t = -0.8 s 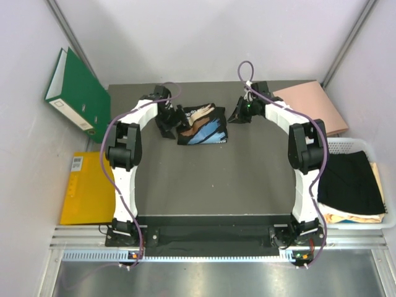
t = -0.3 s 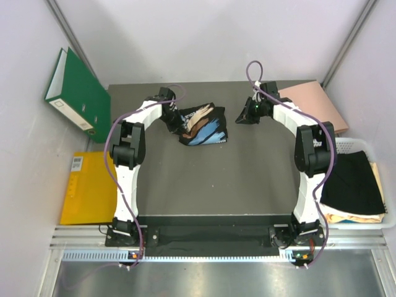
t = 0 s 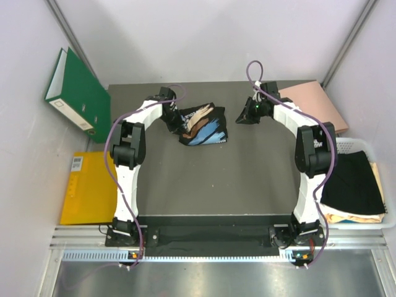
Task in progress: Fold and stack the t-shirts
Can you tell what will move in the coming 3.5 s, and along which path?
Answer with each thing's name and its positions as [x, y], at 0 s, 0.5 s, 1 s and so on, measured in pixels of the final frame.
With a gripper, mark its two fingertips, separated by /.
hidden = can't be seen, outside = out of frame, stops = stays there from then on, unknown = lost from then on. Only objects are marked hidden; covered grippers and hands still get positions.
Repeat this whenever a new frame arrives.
folded black printed t-shirt: [203, 125] [185, 123] [172, 121] [161, 120] [153, 119] [149, 118] [136, 118] [134, 117]
robot's left gripper: [186, 135]/[187, 135] [177, 133]/[177, 133] [128, 126]/[143, 116] [168, 104]/[168, 104] [180, 125]/[180, 125] [168, 124]/[168, 124] [144, 126]/[144, 126] [142, 124]/[142, 124]
robot's right gripper: [237, 122]/[237, 122] [237, 125]/[238, 125] [237, 126]/[238, 127] [237, 130]/[237, 131] [236, 130]/[239, 131] [236, 129]/[249, 134] [236, 128]/[252, 133] [237, 126]/[254, 131]

